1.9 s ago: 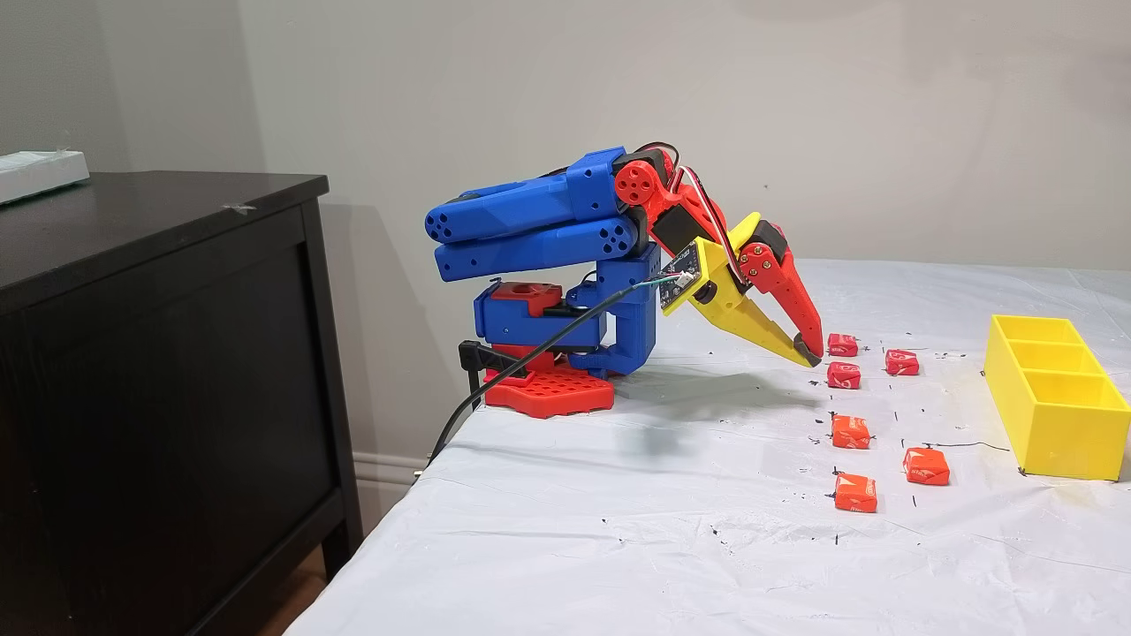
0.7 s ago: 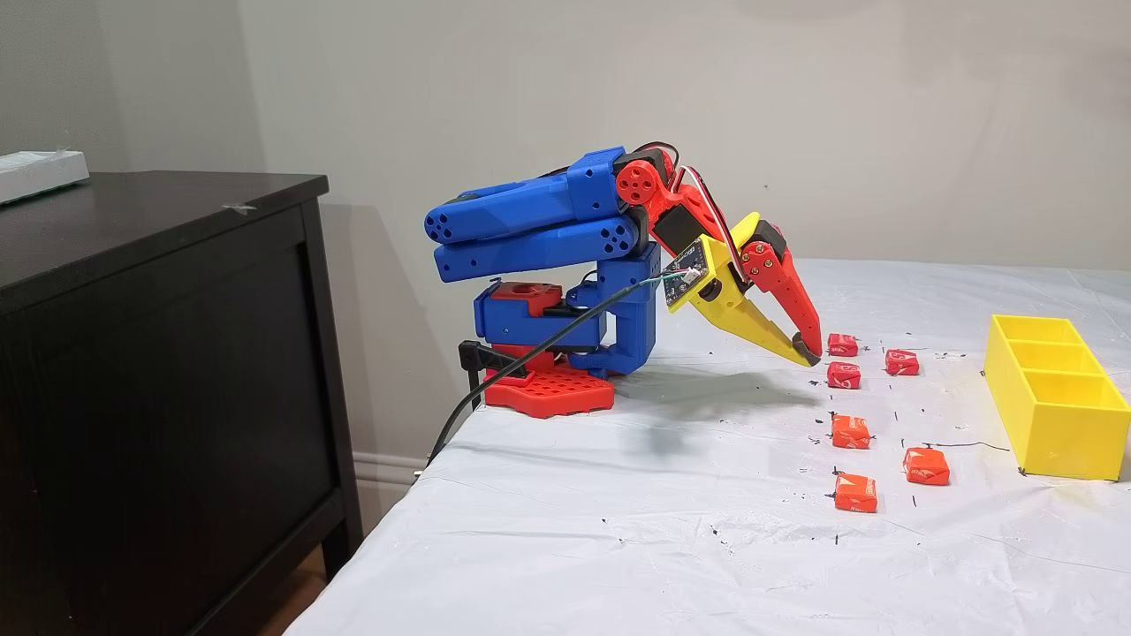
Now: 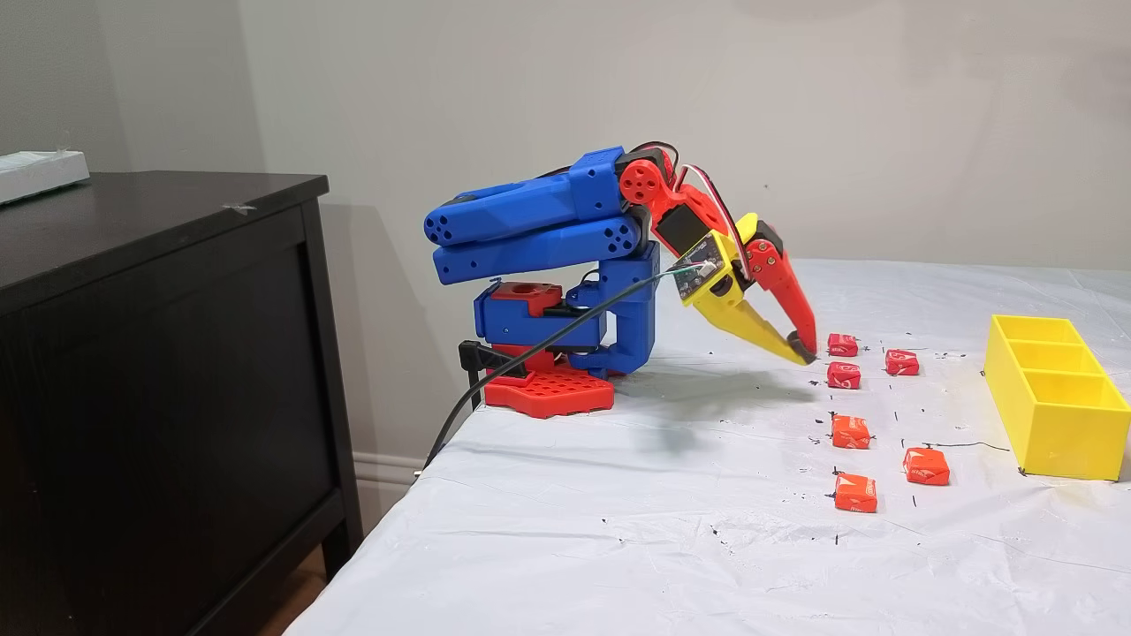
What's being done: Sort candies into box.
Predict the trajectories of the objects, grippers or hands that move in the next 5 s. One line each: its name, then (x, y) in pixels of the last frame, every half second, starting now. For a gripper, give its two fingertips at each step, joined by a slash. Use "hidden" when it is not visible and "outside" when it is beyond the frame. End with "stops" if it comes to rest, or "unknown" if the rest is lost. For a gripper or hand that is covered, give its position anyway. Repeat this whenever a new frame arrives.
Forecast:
yellow and red gripper: (806, 364)/(813, 359) (806, 359)/(815, 353) (808, 279)/(816, 274) (801, 288)/(811, 284) (825, 288)/(836, 286) (827, 302)/(866, 299) (828, 317)/(889, 309) (826, 330)/(896, 319) (822, 339)/(897, 326) (821, 344)/(880, 335) (820, 348)/(857, 344)

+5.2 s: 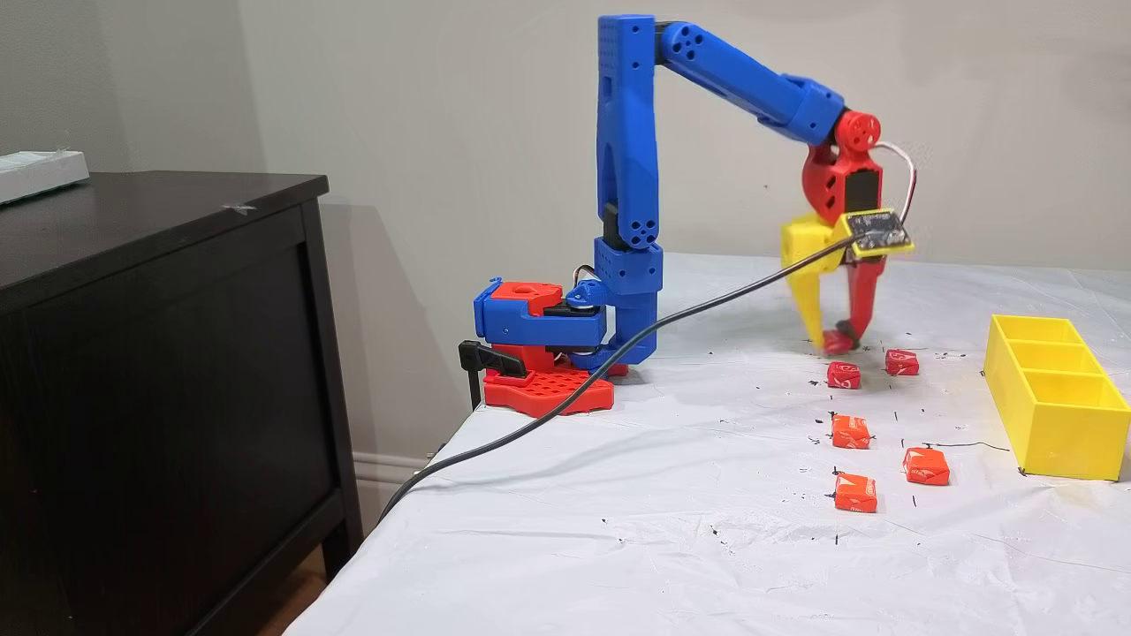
red wrapped candy: (839, 343) (903, 329) (967, 316) (1030, 302) (1033, 319) hidden hidden hidden hidden hidden hidden
yellow and red gripper: (820, 350)/(848, 348) (885, 337)/(917, 332) (950, 325)/(985, 316) (1014, 313)/(1053, 300) (1012, 311)/(1061, 299) (1007, 312)/(1087, 289) (961, 309)/(1013, 297) (891, 304)/(905, 302) (877, 325)/(937, 323) (871, 346)/(945, 343) (873, 360)/(934, 358)

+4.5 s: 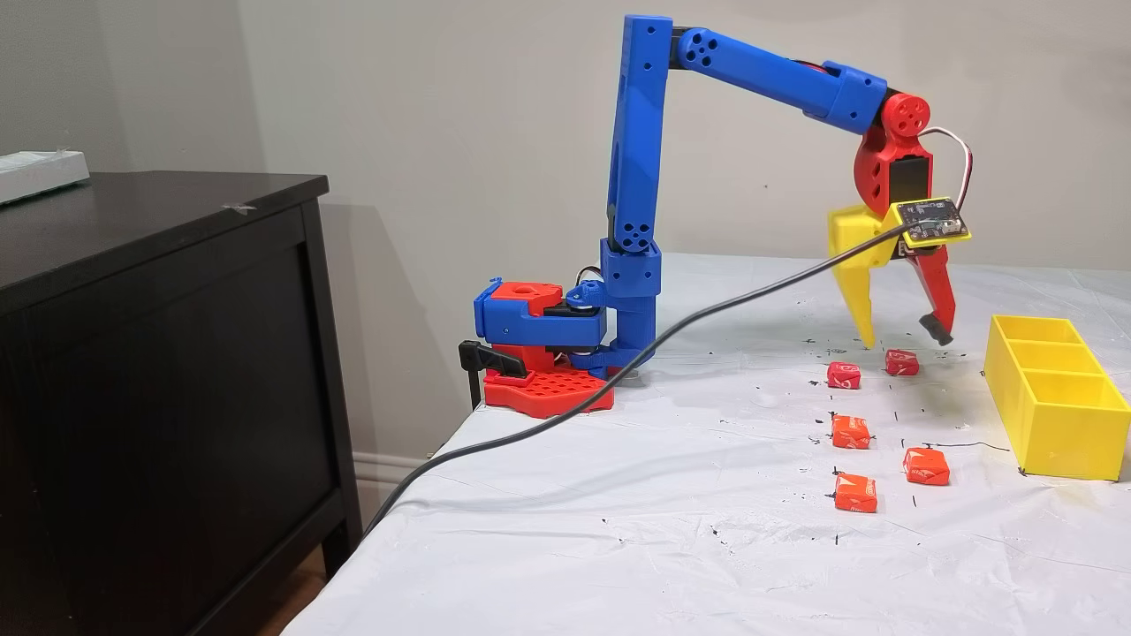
red wrapped candy: (901, 362) (901, 362) (899, 362) (912, 348) (999, 285) (1043, 301) (1044, 325) hidden hidden hidden hidden
yellow and red gripper: (871, 346)/(945, 343) (873, 360)/(934, 358) (875, 367)/(922, 366) (892, 354)/(930, 349) (981, 296)/(1022, 285) (1024, 312)/(1068, 303) (1025, 337)/(1075, 329) (1021, 335)/(1090, 327) (1011, 325)/(1034, 321) (949, 333)/(975, 331) (874, 345)/(914, 344)

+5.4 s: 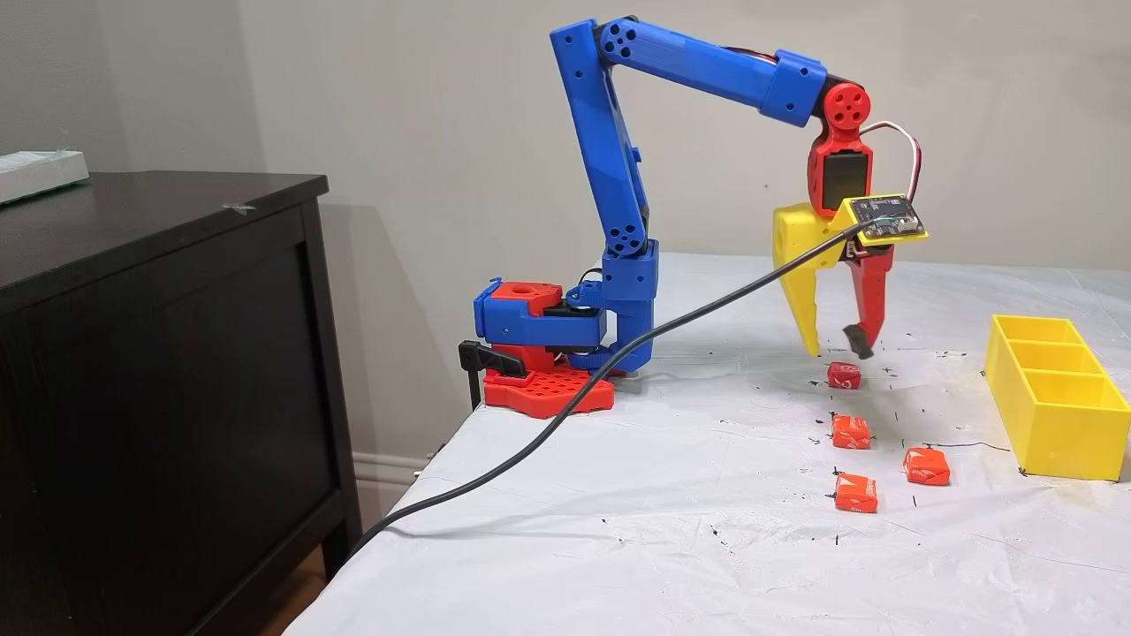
red wrapped candy: (843, 375) (845, 375) (847, 375) (848, 372) (850, 357) (932, 315) (1005, 306) (1046, 327) (1067, 341) (1053, 369) hidden
yellow and red gripper: (815, 355)/(866, 355) (820, 364)/(877, 365) (825, 373)/(887, 375) (829, 377)/(892, 380) (830, 365)/(874, 363) (912, 327)/(955, 319) (985, 321)/(1033, 309) (1025, 343)/(1076, 330) (1044, 355)/(1096, 343) (1034, 385)/(1082, 375) (987, 375)/(1020, 367)

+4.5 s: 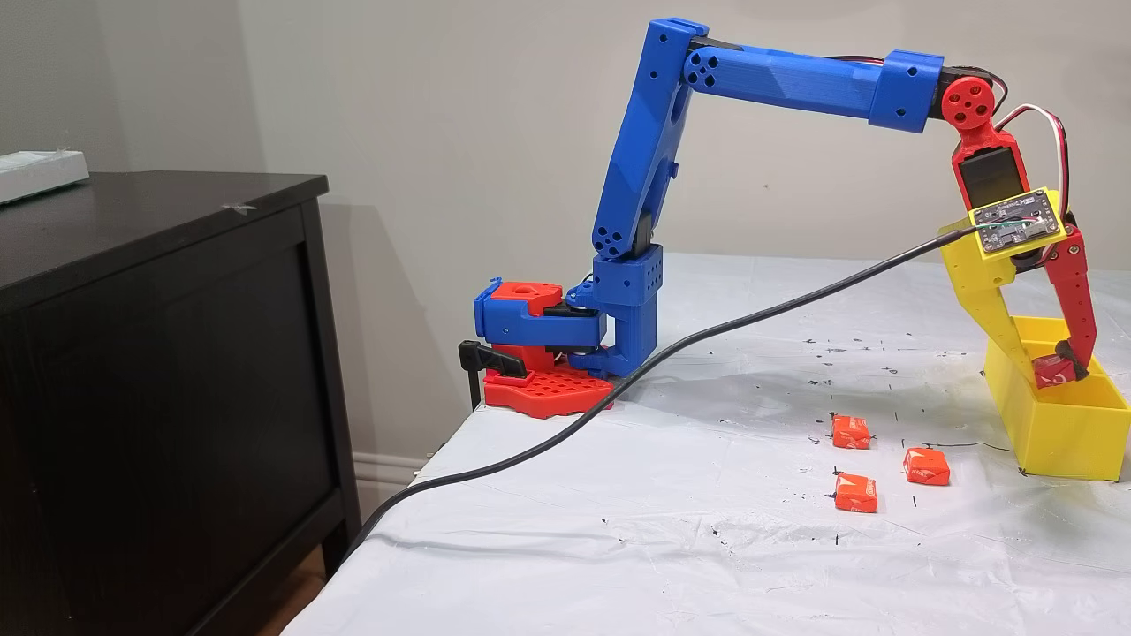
orange wrapped candy: (850, 431) (850, 431) (850, 431) (850, 431) (850, 431) (850, 431) (850, 431) (867, 408) (911, 349) (954, 290) (1019, 264)
yellow and red gripper: (1034, 385)/(1082, 375) (987, 375)/(1020, 367) (940, 365)/(958, 360) (858, 382)/(881, 377) (830, 403)/(911, 390) (817, 417)/(923, 404) (817, 431)/(904, 429) (843, 419)/(910, 418) (891, 362)/(945, 354) (938, 306)/(981, 290) (1007, 281)/(1045, 261)

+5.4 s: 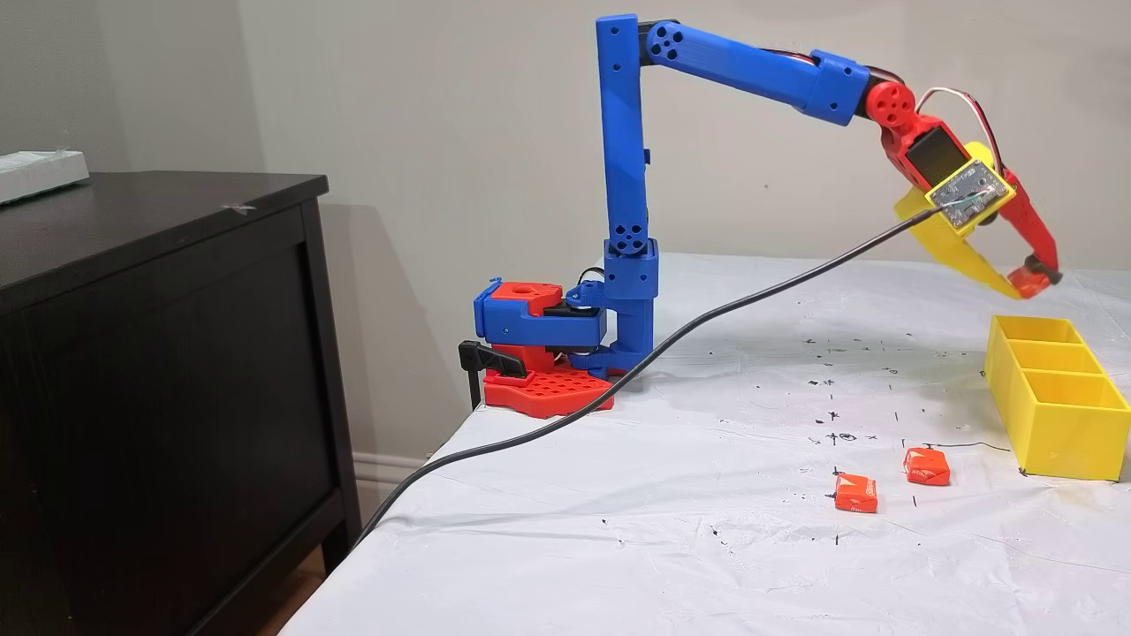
yellow and red gripper: (1018, 297)/(1057, 279) (1020, 313)/(1060, 295) (1017, 314)/(1081, 281) (1014, 310)/(1050, 291) (986, 337)/(998, 332) (941, 386)/(954, 383) (896, 435)/(910, 433) (897, 447)/(938, 444) (897, 460)/(966, 455) (899, 465)/(972, 459) (902, 465)/(962, 459)

